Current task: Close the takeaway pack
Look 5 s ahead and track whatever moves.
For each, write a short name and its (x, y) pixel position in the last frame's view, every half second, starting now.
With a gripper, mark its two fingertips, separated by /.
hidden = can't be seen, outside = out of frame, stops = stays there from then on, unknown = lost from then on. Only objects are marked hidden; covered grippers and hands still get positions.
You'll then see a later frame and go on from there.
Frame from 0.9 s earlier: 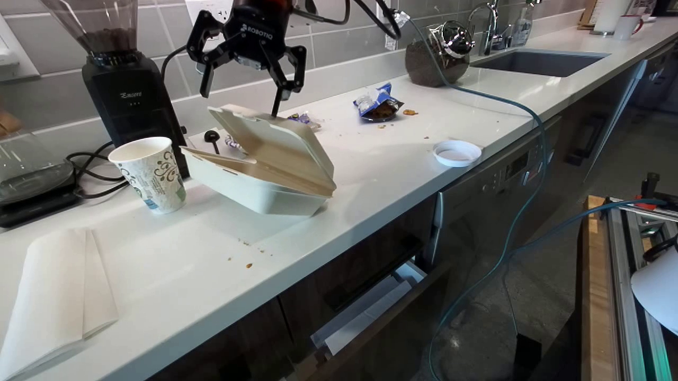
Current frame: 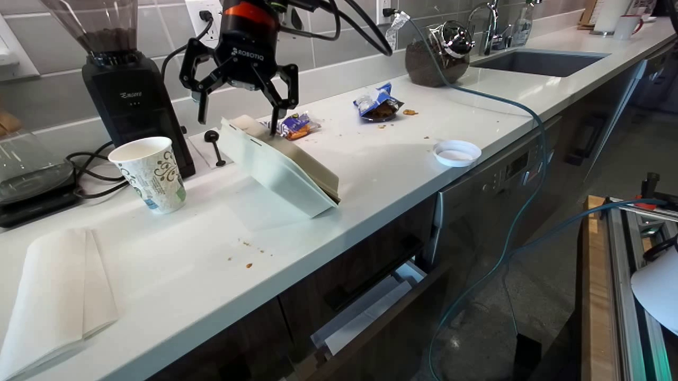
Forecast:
beige clamshell takeaway box: (276, 168) (277, 168) (276, 166) (273, 163) (270, 161) (265, 165) (258, 174) (252, 184) stops
gripper: (273, 135)/(209, 125) (269, 142)/(205, 138) (277, 149)/(216, 153) (274, 140)/(216, 148) (269, 142)/(213, 155) (254, 137)/(194, 148) (252, 145)/(191, 158) (250, 151)/(190, 165) (254, 140)/(195, 153) (262, 102)/(209, 114) (258, 81)/(206, 91)

